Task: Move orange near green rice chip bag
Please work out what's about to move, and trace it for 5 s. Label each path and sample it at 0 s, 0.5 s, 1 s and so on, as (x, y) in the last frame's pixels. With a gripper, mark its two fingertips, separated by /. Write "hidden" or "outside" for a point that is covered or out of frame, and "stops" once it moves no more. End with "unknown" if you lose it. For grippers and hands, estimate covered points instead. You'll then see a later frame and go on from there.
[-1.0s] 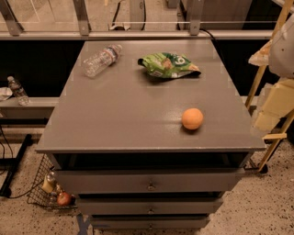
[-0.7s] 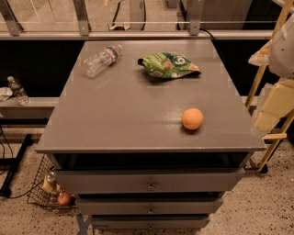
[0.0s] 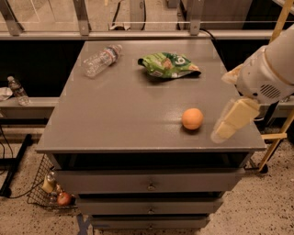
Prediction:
orange: (192, 119) (192, 119) (192, 119) (192, 119) (190, 121) (203, 113) (207, 108) (206, 103) (201, 87) (195, 75) (192, 72)
robot gripper: (216, 139)/(223, 79) (195, 141)/(206, 86) (182, 143)/(197, 90) (180, 141)/(193, 98) (180, 135)/(187, 113) (193, 124)/(199, 105) (197, 118)/(203, 101) (196, 113)/(202, 96) (191, 96)/(198, 81) (186, 84)/(192, 70) (182, 80)/(188, 66)

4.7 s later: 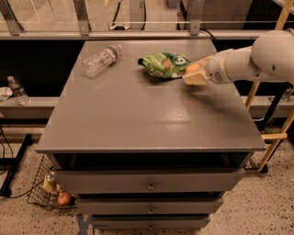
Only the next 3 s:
orange: (193, 72) (191, 72) (189, 72) (186, 73) (185, 74) stops
robot gripper: (184, 79)/(190, 66) (182, 80)/(188, 66) (180, 80)/(186, 67) (177, 81)/(185, 66) (172, 86)/(191, 61) (171, 88)/(201, 53) (178, 83)/(213, 44)

